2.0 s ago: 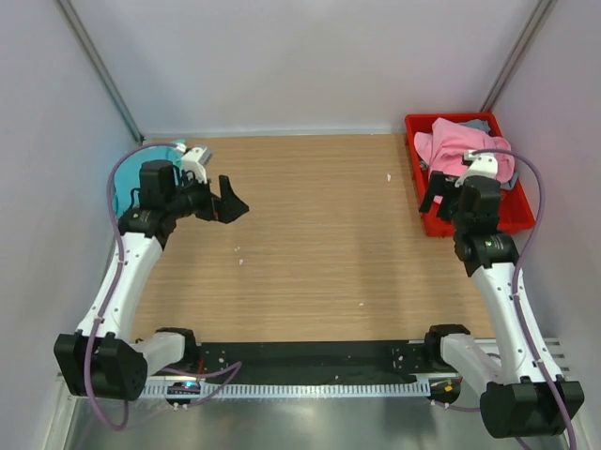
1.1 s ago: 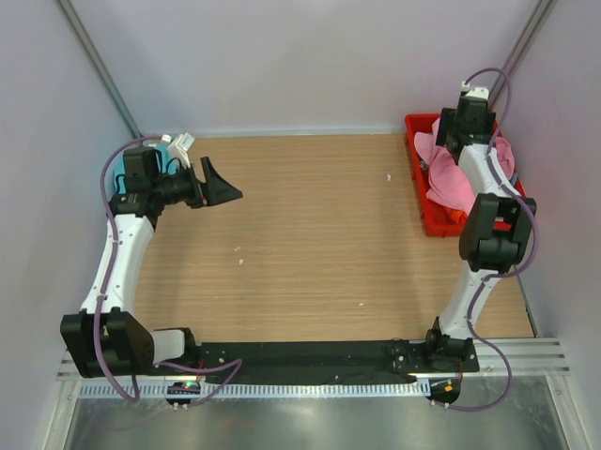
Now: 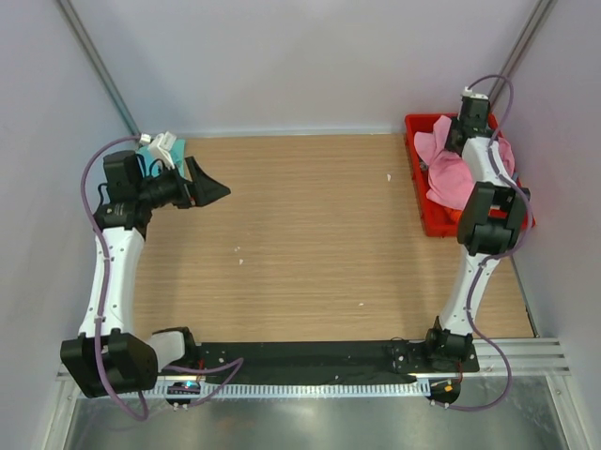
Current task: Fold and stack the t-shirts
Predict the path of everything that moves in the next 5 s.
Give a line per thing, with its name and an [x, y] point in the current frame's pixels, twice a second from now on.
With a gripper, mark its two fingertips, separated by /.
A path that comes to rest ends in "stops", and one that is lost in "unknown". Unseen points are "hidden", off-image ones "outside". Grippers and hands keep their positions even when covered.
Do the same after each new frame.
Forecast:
pink t-shirt: [462, 163] [457, 132] [371, 231] [338, 316] [338, 316] [338, 316] [338, 316] [338, 316] [336, 304] [333, 273] [333, 272]
robot's left gripper: [210, 191]/[228, 189] [188, 189]/[219, 187] [213, 198]/[239, 196] [249, 220]/[255, 207] [269, 245]/[282, 238] [284, 280]/[297, 273] [293, 260]/[304, 254] [291, 267]/[294, 266] [308, 229]/[308, 229] [315, 187]/[316, 187] [293, 217]/[307, 221]
robot's right gripper: [453, 145]/[453, 145] [467, 86]/[467, 86] [422, 115]/[424, 112] [395, 194]/[413, 186] [379, 226]/[390, 216] [377, 225]/[387, 217] [379, 225]/[390, 215] [381, 228]/[393, 218] [382, 229]/[395, 218] [384, 229]/[399, 218] [380, 235]/[394, 230]

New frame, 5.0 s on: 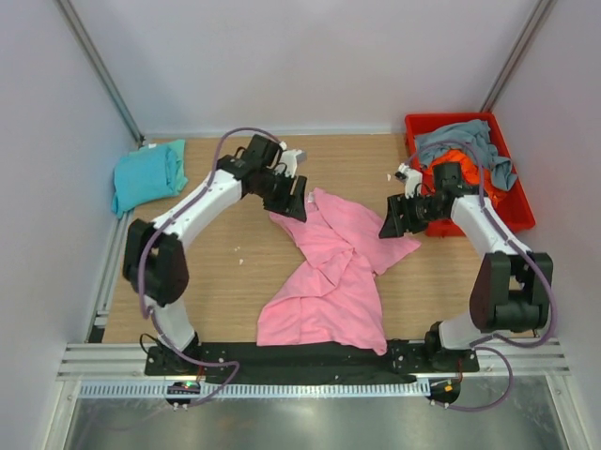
pink t-shirt: [333, 272] [333, 272] [334, 270] [338, 258] [328, 237] stops
robot's left gripper: [293, 217]/[307, 221] [311, 284]/[315, 288] [308, 303]/[311, 305] [306, 282]/[308, 283] [290, 227]/[295, 229] [273, 200]/[291, 208] [226, 195]/[245, 197] [228, 208]/[246, 206] stops
robot's right gripper: [380, 235]/[394, 230] [364, 214]/[374, 214] [360, 219]/[370, 219] [378, 224]/[392, 227] [384, 250]/[400, 252] [389, 219]/[407, 214] [365, 207]/[380, 200] [335, 217]/[347, 208] [316, 215]/[327, 205] [321, 218]/[331, 209] [317, 222]/[326, 213]

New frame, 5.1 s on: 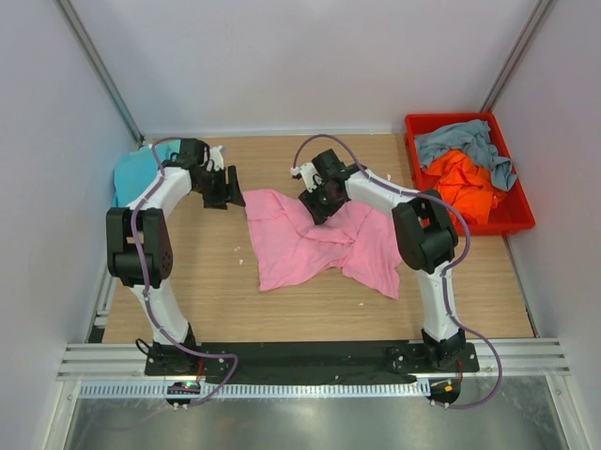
pink t-shirt: [327, 233] [327, 233] [328, 233] [328, 233] [328, 233] [313, 221] [306, 207] [317, 207] [313, 218] stops
robot's left gripper: [229, 208]/[245, 204] [228, 208]/[244, 204] [231, 211]/[246, 206] [234, 203]/[248, 199] [247, 194]/[248, 194] [242, 173]/[242, 173] [235, 145]/[235, 145] [228, 143]/[228, 143] [247, 167]/[251, 166] [235, 193]/[243, 191] [234, 192]/[240, 191]
robot's right gripper: [315, 223]/[325, 213] [322, 218]/[324, 216] [333, 191]/[333, 190] [342, 188]/[343, 188] [347, 192]/[348, 191] [362, 175]/[363, 174] [387, 147]/[388, 147] [416, 126]/[417, 126] [385, 168]/[386, 167] stops

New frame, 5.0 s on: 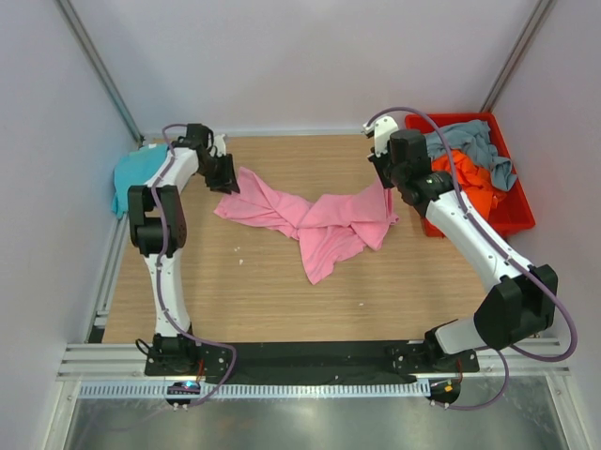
pink t-shirt: [313, 218] [313, 218] [313, 218] [313, 218] [313, 218] [313, 218] [313, 218] [313, 218] [313, 218] [313, 218] [314, 200]
robot's left gripper: [233, 193]/[240, 191] [233, 194]/[239, 193] [231, 197]/[238, 196] [233, 197]/[237, 196] [235, 194]/[236, 194] [235, 191]/[236, 191] [235, 192]/[237, 191] [235, 192]/[236, 192] [234, 194]/[237, 193] [235, 194]/[235, 194] [222, 136]/[222, 136]
robot's right gripper: [384, 167]/[384, 167] [385, 168]/[385, 168] [384, 169]/[385, 168] [385, 170]/[385, 169] [386, 171]/[387, 171] [387, 171]/[387, 171] [387, 173]/[388, 173] [388, 174]/[388, 174] [388, 174]/[389, 173] [389, 173]/[389, 173] [413, 139]/[414, 138]

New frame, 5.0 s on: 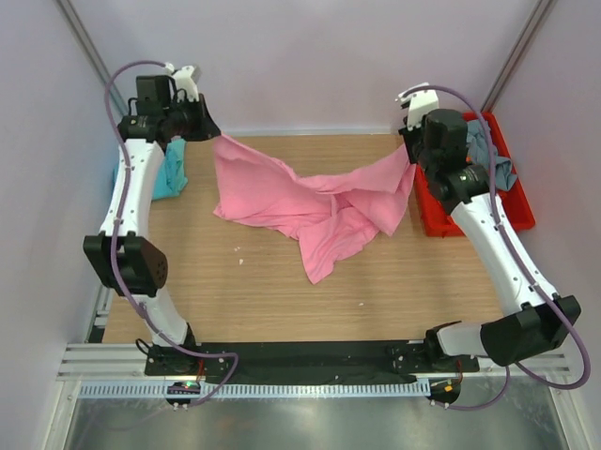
pink t-shirt: [314, 200] [318, 181] [314, 190] [330, 162] [377, 179] [342, 206] [338, 160] [349, 195] [334, 231] [309, 240] [309, 230]
robot's left gripper: [220, 132]/[220, 132] [190, 103]/[190, 103] [171, 122]/[171, 122] [153, 110]/[153, 110] [121, 104]/[121, 104] [144, 98]/[144, 98] [128, 105]/[128, 105] [83, 131]/[83, 131] [135, 116]/[135, 116] [196, 152]/[196, 152] [209, 154]/[209, 154]
robot's right gripper: [416, 135]/[417, 135] [466, 94]/[467, 94] [465, 94]/[466, 94] [518, 55]/[519, 55] outside [513, 39]/[515, 38] [515, 56]/[517, 56] outside [521, 58]/[522, 58] [401, 113]/[402, 113] [385, 123]/[385, 122]

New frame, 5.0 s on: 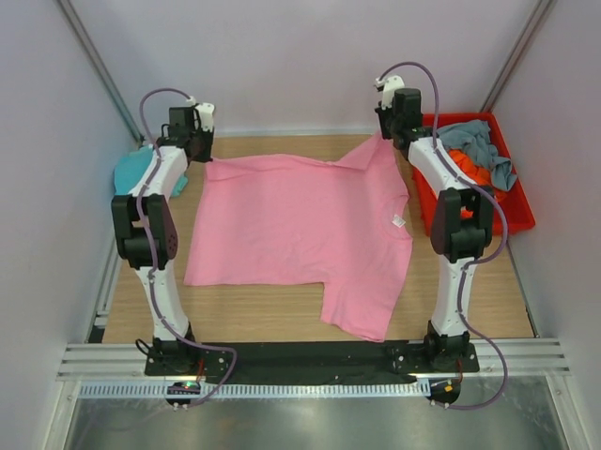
pink t-shirt: [309, 230] [309, 233] [309, 239] [309, 242] stops
robot's left gripper: [209, 155]/[209, 155] [201, 159]/[201, 159] [201, 172]/[201, 172] [201, 185]/[201, 185] [200, 194]/[200, 194] [201, 200]/[201, 200] [188, 205]/[211, 206] [207, 200]/[228, 201] [222, 228]/[239, 228] [223, 237]/[240, 236] [224, 239]/[240, 239]
robot's right gripper: [385, 122]/[385, 122] [388, 127]/[388, 127] [396, 148]/[396, 147] [398, 169]/[398, 169] [396, 185]/[396, 185] [394, 188]/[395, 188] [387, 196]/[402, 193] [374, 200]/[388, 192] [358, 237]/[368, 229] [356, 236]/[366, 228] [362, 230]/[362, 229]

